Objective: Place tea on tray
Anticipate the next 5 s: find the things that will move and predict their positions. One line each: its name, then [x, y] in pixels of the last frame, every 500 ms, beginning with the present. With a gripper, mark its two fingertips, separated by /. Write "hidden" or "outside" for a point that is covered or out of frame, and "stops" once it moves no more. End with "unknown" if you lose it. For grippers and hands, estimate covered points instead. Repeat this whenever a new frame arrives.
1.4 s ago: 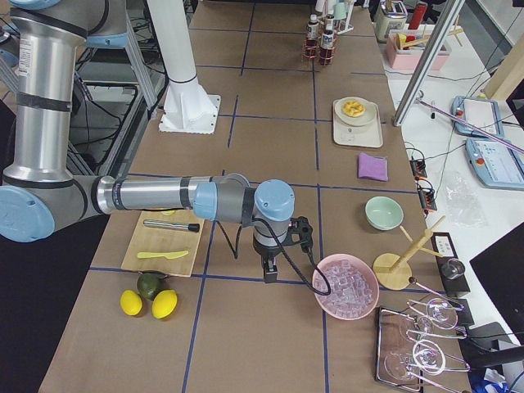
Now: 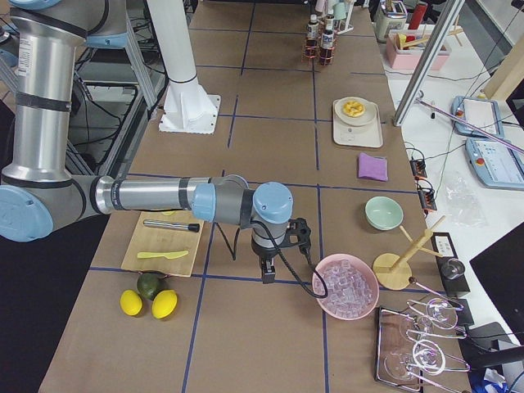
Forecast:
dark tea bottle with white cap: [311, 37] [311, 37] [311, 37] [311, 37] [311, 37] [311, 37] [312, 36] [314, 28] [315, 19] [313, 16] [308, 19]
robot's left gripper: [309, 1]/[308, 7] [311, 9]/[310, 15] [311, 14]/[311, 20] [312, 16]/[312, 21] [314, 18]/[313, 23] [314, 18]/[314, 22] [315, 17]/[315, 20] [318, 10]/[318, 12] outside/[319, 2] outside outside

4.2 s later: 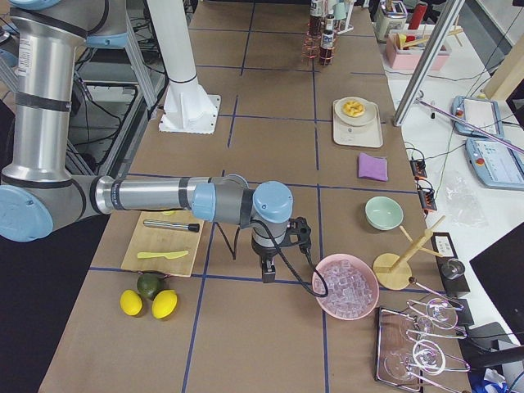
dark tea bottle with white cap: [315, 15] [311, 17] [307, 20] [305, 35] [305, 62] [305, 89] [303, 94] [301, 97] stops
robot's left gripper: outside outside outside [310, 8]/[311, 10] [305, 36]/[307, 39] [307, 68]/[308, 72] [304, 79]/[305, 84] [301, 80]/[303, 87] [294, 64]/[296, 76] [292, 48]/[292, 59] [292, 32]/[291, 42]

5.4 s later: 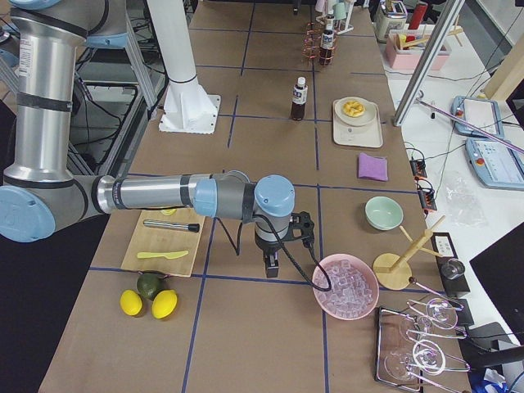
robot's left gripper: [297, 7]/[294, 15] outside outside stops
robot's right gripper: [266, 243]/[270, 272] [270, 233]/[275, 261] [283, 191]/[289, 217] [299, 132]/[302, 153] [302, 88]/[302, 107] [304, 75]/[303, 91] [303, 71]/[301, 84] [301, 75]/[300, 85] [303, 77]/[302, 85] [303, 79]/[303, 85] [303, 81]/[303, 85]

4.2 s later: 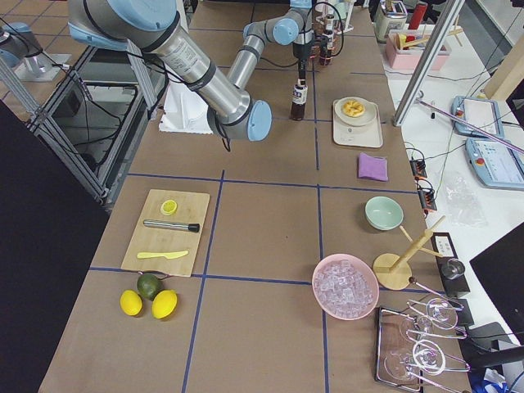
dark tea bottle with white cap: [299, 100] [305, 99] [311, 98] [324, 103] [345, 114] [354, 120] [352, 121] [351, 121] [351, 121] hidden hidden
robot's right gripper: [303, 78]/[303, 85] [303, 80]/[303, 86] [307, 80]/[307, 84] [336, 81]/[336, 85] [361, 94]/[362, 99] [363, 100]/[364, 105] [361, 99]/[362, 106] [361, 81]/[363, 95] [357, 78]/[360, 92] [339, 110]/[346, 127] [312, 167]/[325, 188]

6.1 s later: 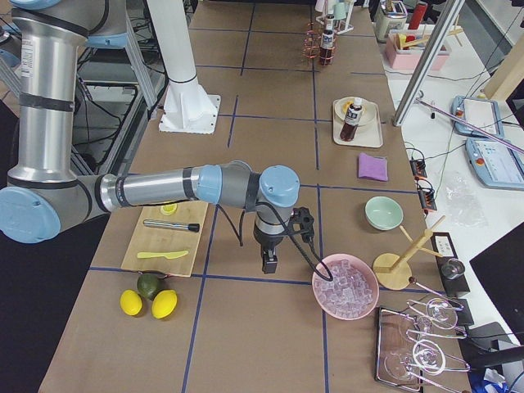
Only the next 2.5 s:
robot's right gripper: [262, 241]/[266, 269] [258, 247]/[260, 276] [255, 251]/[256, 280] stops

